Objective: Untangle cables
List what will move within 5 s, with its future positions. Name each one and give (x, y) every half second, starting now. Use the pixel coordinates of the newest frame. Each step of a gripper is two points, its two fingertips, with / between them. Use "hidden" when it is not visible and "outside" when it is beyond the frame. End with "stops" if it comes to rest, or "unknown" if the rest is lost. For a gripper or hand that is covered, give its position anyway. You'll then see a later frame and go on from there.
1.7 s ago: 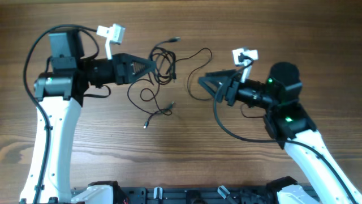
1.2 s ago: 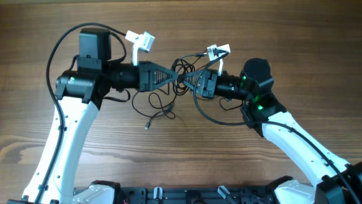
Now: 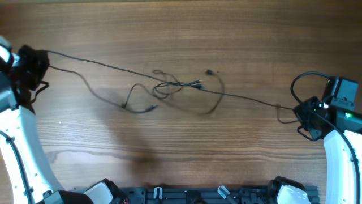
black cable: (116, 85) (123, 83) (131, 81) (139, 79) (110, 64) (82, 49) (55, 43) (44, 65) (62, 52) (74, 44) (74, 44)
thin black cable: (167, 88) (163, 93) (158, 97) (154, 102) (174, 102) (194, 102) (210, 102) stops
black USB cable: (215, 93) (206, 105) (198, 117) (189, 129) (197, 125) (204, 121) (209, 118) stops
robot's left gripper: (45, 54)/(45, 54) (111, 42)/(111, 42) (145, 44)/(145, 44) (129, 41)/(129, 41) (90, 15)/(90, 15) outside outside (13, 74)/(13, 74) (68, 66)/(76, 42) (64, 107)/(76, 86) (71, 115)/(78, 101)
robot's right gripper: (304, 116)/(304, 116) (255, 81)/(272, 90) (176, 78)/(189, 71) (161, 94)/(167, 92) (184, 95)/(184, 95) (227, 92)/(249, 99) (226, 93)/(248, 101) (225, 93)/(247, 102) (225, 100)/(247, 109) stops

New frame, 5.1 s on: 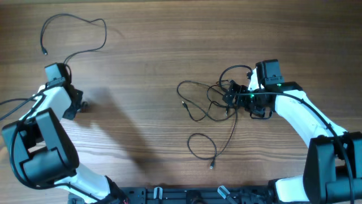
black cable: (74, 44) (55, 46) (41, 47) (46, 44) hidden (46, 44) stops
thin black cable: (210, 102) (210, 102) (210, 102) (210, 102) (211, 102) (212, 101) (212, 101) (208, 90) (185, 88) (170, 78) (149, 59)
black USB cable: (209, 118) (209, 118) (209, 118) (209, 118) (209, 118) (209, 118) (209, 118) (211, 115) (197, 112) (186, 111) (193, 105)
robot's left gripper: (70, 113)/(73, 106) outside outside (37, 66)/(50, 44) (115, 52)/(131, 37) (189, 97)/(213, 95) (232, 92)/(243, 83) (233, 64)/(233, 64) (198, 67)/(198, 67) (172, 55)/(172, 55) (167, 27)/(167, 27)
robot's right gripper: (224, 98)/(245, 107) (224, 98)/(245, 107) (224, 97)/(245, 106) (223, 100)/(245, 109) (238, 86)/(262, 95) (256, 87)/(281, 101) (260, 94)/(285, 109) (259, 88)/(281, 106) (222, 87)/(242, 98) (183, 89)/(199, 89) (175, 108)/(193, 110)

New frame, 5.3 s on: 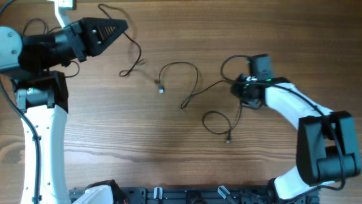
thin black cable: (129, 45) (58, 74) (16, 104) (10, 130) stops
black USB cable: (204, 99) (204, 99) (204, 99) (204, 99) (204, 99) (204, 99) (186, 92) (142, 74) (108, 81) (84, 91) (86, 97)
robot's left gripper: (126, 25)/(126, 25) (31, 23)/(31, 23) outside (39, 138)/(26, 115) (134, 71)/(153, 60) (188, 84)/(210, 94) (196, 90)/(197, 90) (136, 58)/(136, 58) (62, 74)/(62, 74) (65, 95)/(77, 84) (65, 69)/(87, 48)
robot's right gripper: (232, 88)/(238, 93) (226, 93)/(247, 103) (239, 73)/(263, 79) (239, 75)/(263, 81) (237, 81)/(261, 88) (255, 85)/(280, 98) (255, 91)/(281, 103) stops

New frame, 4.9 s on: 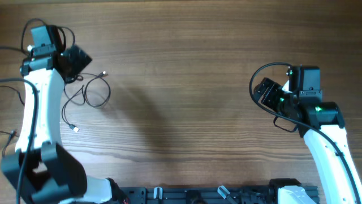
black USB cable: (85, 95) (92, 104) (92, 102) (91, 97) (89, 92) stops
robot's left gripper: (64, 82)/(85, 62) (62, 114)/(84, 95) (77, 131)/(93, 119) (85, 130)/(86, 130) (88, 105)/(88, 105) (68, 107)/(100, 99) (89, 151)/(120, 145) (98, 183)/(129, 184) (78, 165)/(108, 162) (88, 121)/(113, 114) (96, 109)/(119, 104)
robot's right gripper: (256, 88)/(280, 102) (256, 92)/(280, 106) (255, 95)/(279, 109) (252, 96)/(276, 110) (252, 98)/(276, 112) (252, 89)/(275, 103) (252, 86)/(275, 100) stops

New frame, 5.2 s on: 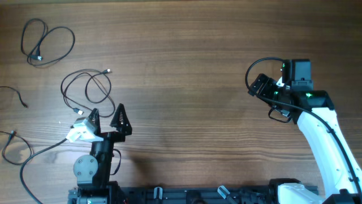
robot's left gripper: (97, 109)/(121, 104) (107, 106)/(136, 112) stops
robot's right gripper: (252, 85)/(275, 100) (252, 85)/(275, 100) (252, 85)/(275, 100) (264, 86)/(289, 99) (271, 99)/(301, 100) (270, 103)/(301, 103) stops

